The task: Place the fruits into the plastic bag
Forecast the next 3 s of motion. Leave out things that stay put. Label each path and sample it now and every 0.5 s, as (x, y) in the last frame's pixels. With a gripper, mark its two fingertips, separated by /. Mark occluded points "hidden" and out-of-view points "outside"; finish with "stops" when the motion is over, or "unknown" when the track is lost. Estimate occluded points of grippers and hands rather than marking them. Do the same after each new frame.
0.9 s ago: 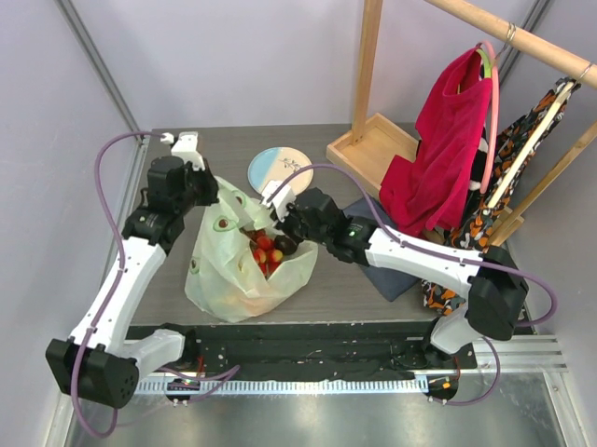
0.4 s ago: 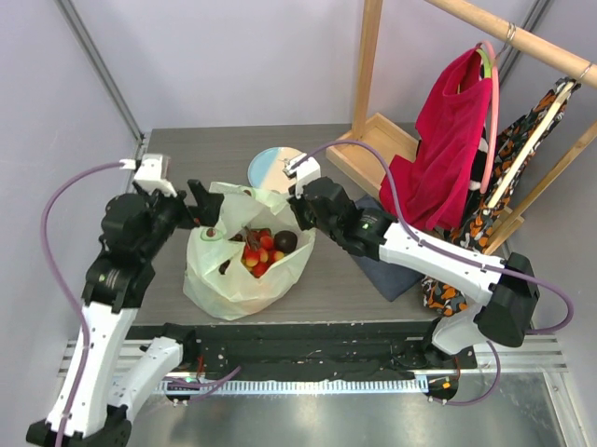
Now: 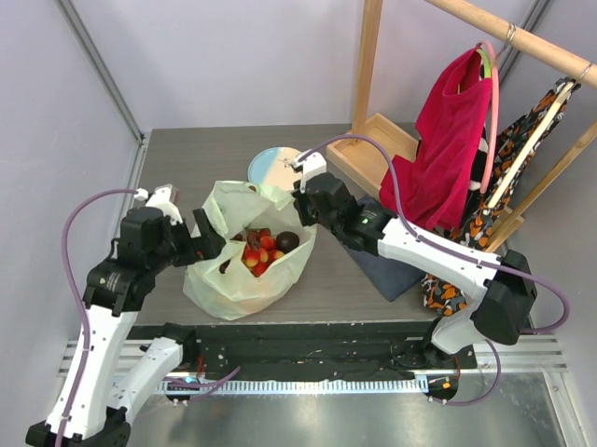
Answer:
pale green plastic bag: (247, 251) (250, 250) (276, 214) (264, 232) (257, 235) stops
bunch of red fruits: (261, 252) (264, 251) (289, 216) (277, 241) (276, 249) stops
dark round fruit: (287, 241) (283, 235) (317, 202) (302, 233) hidden hidden hidden
robot's left gripper: (191, 247)/(224, 240) (225, 258)/(225, 258) (218, 193)/(218, 193) (219, 205)/(219, 204) (194, 190)/(223, 194) (169, 197)/(201, 188) (143, 201)/(179, 190)
robot's right gripper: (297, 203)/(297, 203) (293, 193)/(293, 193) (327, 160)/(327, 160) (306, 208)/(307, 208) (292, 214)/(317, 200) (330, 190)/(361, 183) (352, 193)/(386, 188)

